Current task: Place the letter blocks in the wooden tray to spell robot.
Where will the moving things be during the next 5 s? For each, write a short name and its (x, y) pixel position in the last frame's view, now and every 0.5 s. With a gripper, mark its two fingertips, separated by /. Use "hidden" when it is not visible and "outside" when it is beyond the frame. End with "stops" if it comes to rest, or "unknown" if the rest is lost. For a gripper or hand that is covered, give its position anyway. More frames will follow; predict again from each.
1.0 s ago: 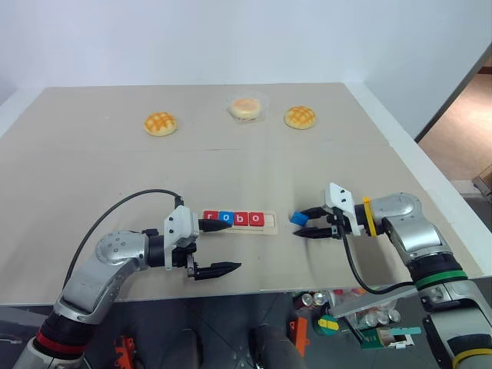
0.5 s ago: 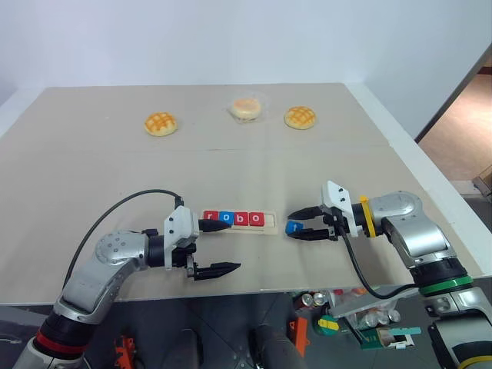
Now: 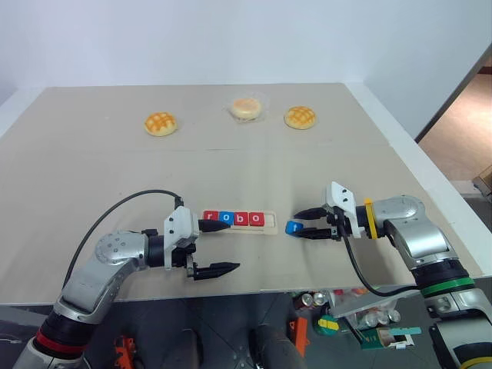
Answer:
blue letter t block: (294, 228) (294, 228) (293, 228) (292, 227) (286, 220) (273, 219) (270, 219) (268, 219) (269, 216) stops
red letter r block: (211, 218) (211, 218) (211, 218) (211, 218) (211, 218) (211, 218) (211, 218) (209, 218) (214, 230) (216, 233) (216, 233)
blue letter o block: (226, 218) (226, 218) (226, 218) (226, 218) (226, 218) (226, 218) (226, 218) (224, 218) (228, 226) stops
left gripper: (231, 225)/(240, 264) (231, 225)/(240, 264) (231, 225)/(240, 264) (230, 225)/(240, 264) (229, 222)/(240, 260) (224, 211)/(240, 244) (224, 211)/(240, 244) (223, 213)/(239, 246) (224, 215)/(239, 248) stops
right gripper: (293, 217)/(291, 234) (294, 221)/(291, 238) (292, 221)/(289, 235) (291, 221)/(288, 235) (285, 213)/(283, 227) (271, 212)/(270, 227) (268, 211)/(267, 226) (265, 211)/(264, 227) (266, 206)/(265, 233) (270, 199)/(267, 225) (272, 208)/(270, 223)

